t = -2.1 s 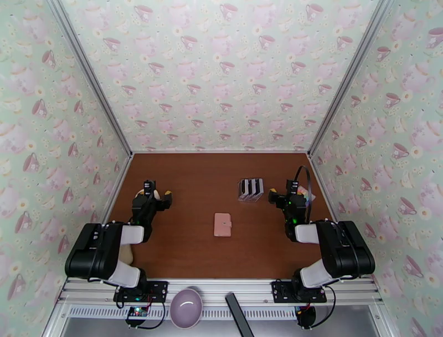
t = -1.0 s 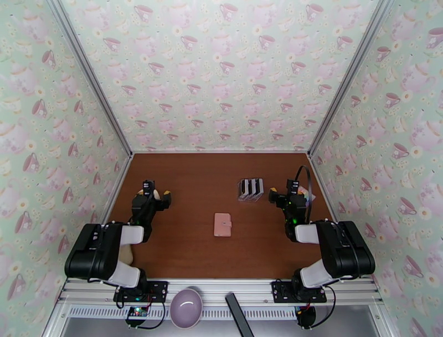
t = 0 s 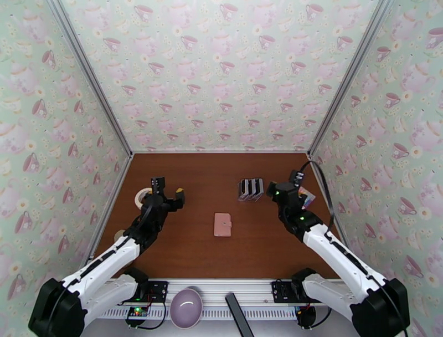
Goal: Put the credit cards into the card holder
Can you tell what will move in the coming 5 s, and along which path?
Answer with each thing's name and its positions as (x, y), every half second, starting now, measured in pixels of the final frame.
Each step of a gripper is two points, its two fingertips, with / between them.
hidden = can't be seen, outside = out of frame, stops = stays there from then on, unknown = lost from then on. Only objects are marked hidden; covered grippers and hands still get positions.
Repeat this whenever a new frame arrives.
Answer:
left gripper: (150, 191)/(181, 189) (181, 211)/(195, 211) (206, 227)/(206, 229) (207, 231)/(207, 232) (208, 231)/(208, 233) (211, 231)/(211, 232) (211, 231)/(211, 232) (215, 230)/(215, 231) (217, 228)/(217, 229) (220, 226)/(220, 227) (221, 225)/(221, 227)
right gripper: (269, 184)/(291, 198) (236, 204)/(248, 213) (209, 221)/(213, 226) (204, 222)/(209, 228) (204, 220)/(211, 228) (206, 220)/(214, 227) (204, 218)/(213, 227) (208, 218)/(217, 226) (217, 217)/(223, 225) (226, 216)/(230, 224) (231, 217)/(234, 225)

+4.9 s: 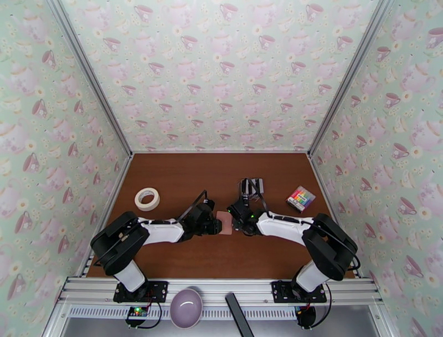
right gripper: (231, 216)/(234, 225) (232, 219)/(234, 225) (229, 217)/(232, 223) (230, 214)/(233, 221) (226, 216)/(228, 221) (222, 217)/(223, 220) (226, 215)/(228, 219) (230, 217)/(232, 220) stops

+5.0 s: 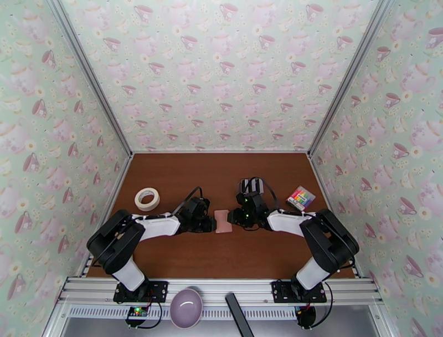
left gripper: (216, 223)/(216, 225) (216, 223)/(216, 224) (216, 222)/(216, 223) (215, 221)/(215, 222) (216, 220)/(216, 221) (217, 218)/(217, 220) (217, 218)/(217, 219) (202, 212)/(202, 213) (197, 214)/(197, 215) (196, 215)/(196, 217) (195, 217)/(195, 218)
right gripper: (228, 217)/(231, 222) (227, 216)/(231, 222) (226, 216)/(231, 222) (226, 214)/(230, 222) (225, 216)/(228, 224) (224, 218)/(228, 225) (223, 216)/(228, 224) (219, 212)/(224, 220) (215, 208)/(220, 216) (211, 207)/(217, 216) (207, 206)/(215, 215)

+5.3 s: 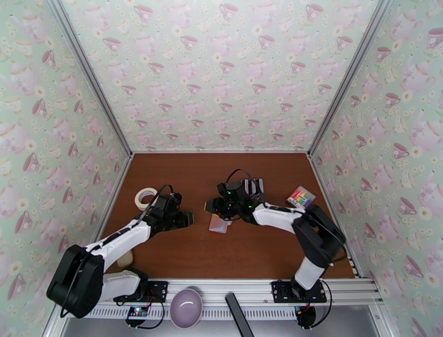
pink card holder: (219, 221) (219, 220) (219, 220) (219, 221) (218, 221) (215, 221) (210, 219) (208, 219) stops
right gripper: (205, 206)/(213, 214) (215, 207)/(222, 215) (217, 213)/(223, 220) (213, 212)/(220, 218) (207, 208)/(216, 215) (198, 206)/(208, 213) (193, 204)/(205, 212) (191, 203)/(203, 212) (190, 203)/(202, 212) (192, 203)/(203, 213) (198, 206)/(208, 216)

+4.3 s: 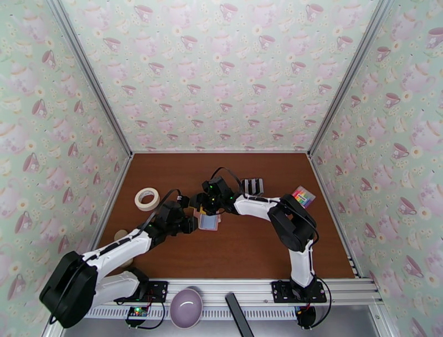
right gripper: (190, 202)/(201, 212) (195, 205)/(206, 215) (201, 208)/(212, 218) (206, 205)/(216, 216) (207, 204)/(218, 215) (208, 204)/(218, 215) (208, 202)/(219, 212) (208, 200)/(219, 208) (209, 203)/(218, 210) (209, 207)/(217, 213) (207, 208)/(215, 214)

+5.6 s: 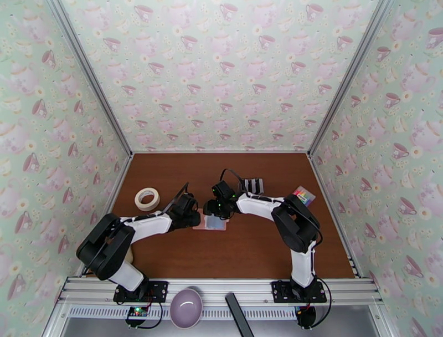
pink card holder: (210, 219) (208, 219) (206, 220) (205, 221) (208, 219) (210, 216) (211, 215) (212, 214) (213, 213) stops
left gripper: (199, 219)/(199, 220) (201, 220)/(201, 221) (201, 223)/(201, 225) (205, 228)/(205, 229) (207, 226)/(207, 227) (210, 223)/(210, 224) (212, 222)/(212, 223) (213, 221)/(213, 222) (214, 219)/(214, 220) (211, 217)/(211, 218) (210, 216)/(210, 218)
right gripper: (204, 209)/(212, 215) (201, 209)/(211, 216) (199, 208)/(210, 216) (199, 207)/(209, 216) (203, 207)/(212, 214) (209, 201)/(219, 209) (209, 201)/(219, 209) (210, 202)/(219, 209) (210, 200)/(219, 209) (210, 199)/(220, 207) (210, 194)/(220, 202)

